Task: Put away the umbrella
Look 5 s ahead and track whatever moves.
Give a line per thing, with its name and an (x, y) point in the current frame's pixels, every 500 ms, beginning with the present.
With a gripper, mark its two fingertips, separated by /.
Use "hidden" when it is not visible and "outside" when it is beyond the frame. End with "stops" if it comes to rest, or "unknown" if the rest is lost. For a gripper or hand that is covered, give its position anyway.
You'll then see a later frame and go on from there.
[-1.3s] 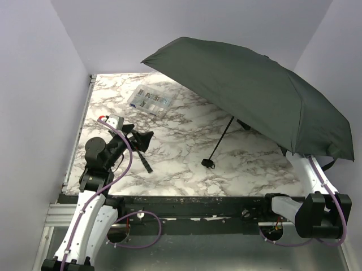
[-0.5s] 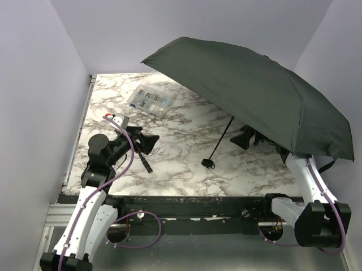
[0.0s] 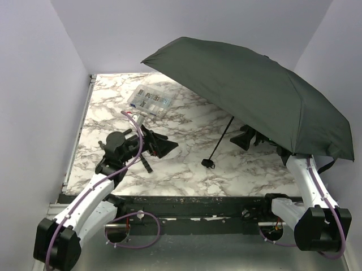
dark green folding umbrella: (252, 97) (252, 97) (252, 97) (252, 97) (242, 95) (232, 93) (225, 93) (225, 98) (227, 122) (227, 139) (229, 139)
robot's left gripper: (168, 137)/(177, 143) (191, 134)/(200, 140) (215, 120)/(223, 128) (232, 119)/(238, 124) (235, 125)/(235, 125) (223, 107)/(224, 107) (222, 122)/(222, 122) (225, 128)/(225, 128) (203, 127)/(211, 137) (212, 100)/(220, 108) (224, 102)/(228, 107)
robot's right gripper: (231, 138)/(241, 128) (232, 138)/(241, 128) (233, 136)/(243, 128) (240, 130)/(251, 125) (239, 131)/(250, 125) (236, 127)/(243, 119) (215, 111)/(217, 103) (213, 108)/(213, 108) (217, 118)/(217, 118) (218, 127)/(218, 126) (217, 129)/(217, 128)

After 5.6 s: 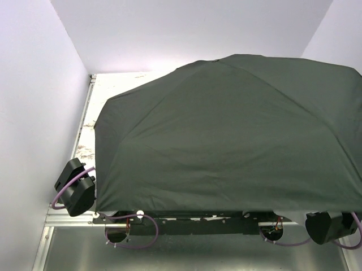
dark green folding umbrella: (233, 138) (230, 122) (227, 114) (231, 113) (233, 128) (232, 124) (230, 120) (231, 120) (235, 129) (232, 123) (234, 125)
robot's left gripper: (224, 100)/(224, 100) (218, 93)/(218, 93) (218, 90)/(218, 90) (201, 102)/(210, 108) (220, 98)/(225, 103) (223, 98)/(223, 98) (222, 93)/(223, 93) (210, 105)/(219, 110) (227, 104)/(227, 104) (231, 100)/(231, 100) (230, 99)/(230, 99)
robot's right gripper: (217, 127)/(217, 126) (217, 118)/(219, 112) (215, 115)/(216, 115) (218, 117)/(218, 116) (220, 124)/(220, 124) (219, 122)/(219, 119) (216, 120)/(217, 117) (217, 124)/(217, 124) (218, 129)/(218, 128) (219, 121)/(221, 115) (219, 120)/(220, 118)

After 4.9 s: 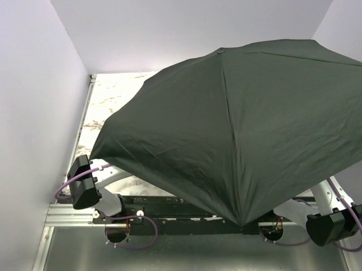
dark green folding umbrella: (234, 125) (235, 126) (236, 128) (234, 128) (233, 127) (233, 125) (232, 123) (231, 120) (231, 119) (230, 113) (230, 115)
robot's left gripper: (230, 99)/(230, 99) (204, 101)/(215, 105) (231, 103)/(235, 106) (230, 105)/(230, 105) (223, 103)/(231, 105) (212, 91)/(219, 96) (219, 72)/(224, 75) (224, 71)/(227, 71) (228, 72)/(229, 72) (225, 86)/(226, 86) (222, 99)/(223, 99)
robot's right gripper: (219, 119)/(220, 118) (218, 124)/(219, 123) (219, 127)/(218, 126) (219, 124)/(220, 120) (220, 122)/(220, 121) (220, 122)/(220, 121) (220, 123)/(220, 122) (220, 122)/(220, 122) (221, 120)/(221, 120) (221, 121)/(222, 120) (221, 126)/(222, 125)

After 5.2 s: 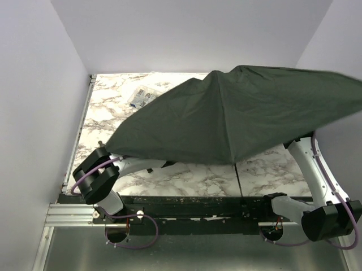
dark green folding umbrella: (231, 119) (213, 91) (193, 69) (210, 90) (250, 69) (255, 68) (260, 87) (233, 115) (206, 143) (224, 78) (225, 77)
robot's left gripper: (220, 98)/(221, 98) (199, 50)/(200, 49) (205, 57)/(206, 56) (230, 106)/(231, 106) (214, 175)/(216, 188) (160, 147)/(165, 175) (160, 139)/(170, 159) (159, 144)/(169, 164) (162, 148)/(172, 167) (151, 145)/(163, 164) (141, 142)/(156, 160)
robot's right gripper: (223, 126)/(226, 121) (223, 141)/(225, 137) (222, 119)/(222, 118) (220, 117)/(220, 117) (238, 86)/(239, 86) (245, 80)/(246, 79) (256, 94)/(257, 94) (241, 129)/(241, 128) (231, 149)/(231, 149) (234, 89)/(234, 88) (235, 88)/(235, 87)

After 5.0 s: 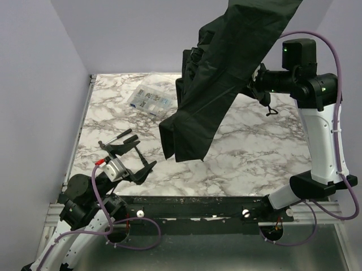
dark green folding umbrella: (225, 77) (222, 66) (231, 60) (217, 110) (217, 120) (222, 122) (230, 129) (227, 145) (227, 151) (227, 155) (227, 155)
robot's left gripper: (141, 142)/(156, 160) (142, 142)/(157, 160) (142, 143)/(157, 159) (142, 143)/(157, 160) (144, 144)/(158, 160) (146, 145)/(160, 162) (149, 146)/(162, 163) (161, 146)/(171, 164) (179, 143)/(186, 161) (192, 124)/(199, 141) (221, 107)/(224, 110)
robot's right gripper: (235, 88)/(235, 87) (236, 79)/(236, 78) (248, 64)/(249, 63) (232, 127)/(233, 126) (233, 129)/(233, 129) (236, 132)/(237, 131) (248, 137)/(248, 137) (246, 159)/(246, 158) (250, 162)/(253, 151) (259, 151)/(264, 136) (251, 117)/(258, 101)

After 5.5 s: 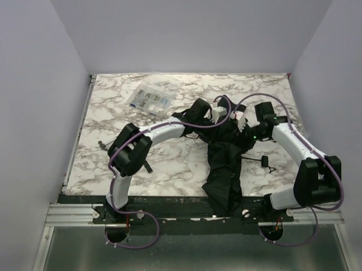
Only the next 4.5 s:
dark green folding umbrella: (227, 156) (227, 156) (227, 156) (227, 156) (227, 154) (227, 154) (228, 154) (230, 152) (237, 141) (236, 143)
robot's left gripper: (218, 143)/(219, 144) (212, 135)/(216, 137) (194, 126)/(199, 129) (195, 163)/(198, 173) (201, 192)/(201, 194) (206, 200)/(206, 200) (216, 196)/(216, 196) (225, 188)/(225, 188) (214, 158)/(215, 158) (200, 161)/(205, 165)
robot's right gripper: (233, 149)/(234, 147) (235, 145)/(238, 139) (228, 140)/(232, 128) (231, 164)/(231, 163) (228, 148)/(232, 129) (223, 158)/(228, 143) (223, 163)/(226, 152) (225, 168)/(226, 160) (225, 157)/(228, 145) (217, 139)/(225, 125)

